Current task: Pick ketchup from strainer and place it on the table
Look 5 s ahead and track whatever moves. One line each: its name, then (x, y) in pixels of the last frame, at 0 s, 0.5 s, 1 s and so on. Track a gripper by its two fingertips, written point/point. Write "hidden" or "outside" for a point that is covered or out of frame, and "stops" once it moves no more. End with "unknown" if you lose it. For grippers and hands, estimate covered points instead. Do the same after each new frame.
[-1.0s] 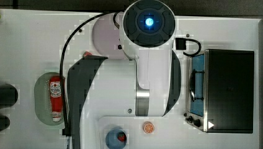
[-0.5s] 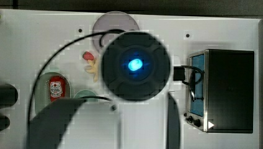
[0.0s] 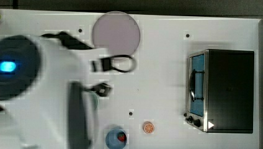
red ketchup bottle: hidden (57, 97) (57, 97) (57, 97) (57, 97) hidden hidden (53, 99) (60, 84) (97, 71) (153, 72)
gripper: (100, 86)/(74, 71) (50, 95)/(24, 90) (43, 98)/(20, 97) (58, 103)/(38, 102) (64, 100)/(45, 99) (63, 91)/(46, 89) (61, 92)/(48, 91) (52, 97)/(39, 94) (44, 84)/(28, 80) (107, 58)/(92, 54) (173, 66)/(159, 59)

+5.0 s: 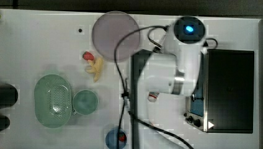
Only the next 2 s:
red ketchup bottle: (157, 73) hidden hidden hidden (131, 88)
gripper: (174, 68)/(161, 60) (163, 78)/(151, 72) (140, 84)/(128, 80) (143, 87)/(127, 82) (155, 72)/(137, 65)

